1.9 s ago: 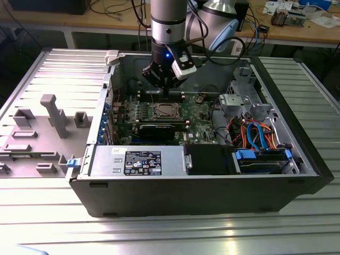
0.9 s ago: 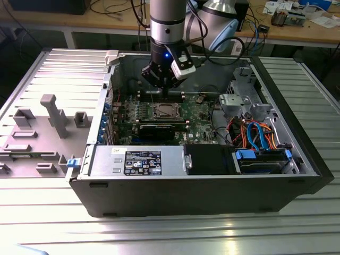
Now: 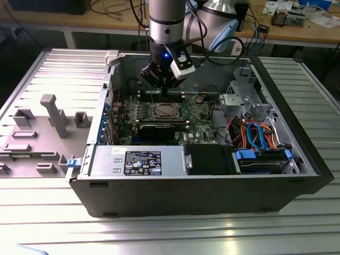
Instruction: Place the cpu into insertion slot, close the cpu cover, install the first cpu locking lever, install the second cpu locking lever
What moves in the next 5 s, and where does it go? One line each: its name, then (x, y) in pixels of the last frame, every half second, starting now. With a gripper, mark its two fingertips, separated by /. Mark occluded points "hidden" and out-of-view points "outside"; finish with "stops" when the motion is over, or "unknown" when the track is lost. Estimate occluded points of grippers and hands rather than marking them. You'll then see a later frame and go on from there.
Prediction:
gripper: (164, 97)/(164, 97) (164, 97)/(164, 97) (160, 97)/(160, 97) (154, 97)/(154, 97) (153, 97)/(153, 97) (150, 98)/(150, 98) (147, 97)/(146, 97) (146, 96)/(146, 96) (146, 95)/(146, 95) stops

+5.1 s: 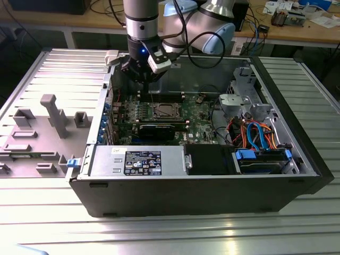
metal CPU locking lever: (151, 95) (152, 95) (153, 95) (156, 95) (163, 98) stops
gripper: (146, 92)/(146, 92) (147, 92)/(147, 92) (149, 92)/(149, 92) (152, 92)/(152, 92) (154, 92)/(154, 92) (154, 93)/(154, 93) (154, 93)/(154, 93) (154, 93)/(154, 93) (154, 92)/(154, 92) (155, 92)/(154, 92) (157, 93)/(156, 93)

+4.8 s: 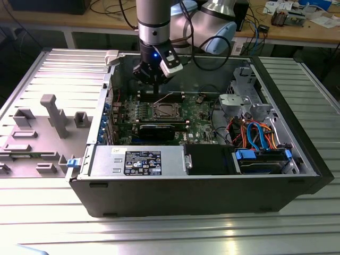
gripper: (156, 93)/(156, 93) (158, 94)/(158, 94) (160, 95)/(160, 95) (161, 95)/(161, 95) (163, 96)/(162, 96) (164, 96)/(164, 96) (165, 96)/(165, 96) (166, 97)/(166, 97) (168, 98)/(168, 98) (170, 99)/(170, 99) (171, 99)/(171, 99)

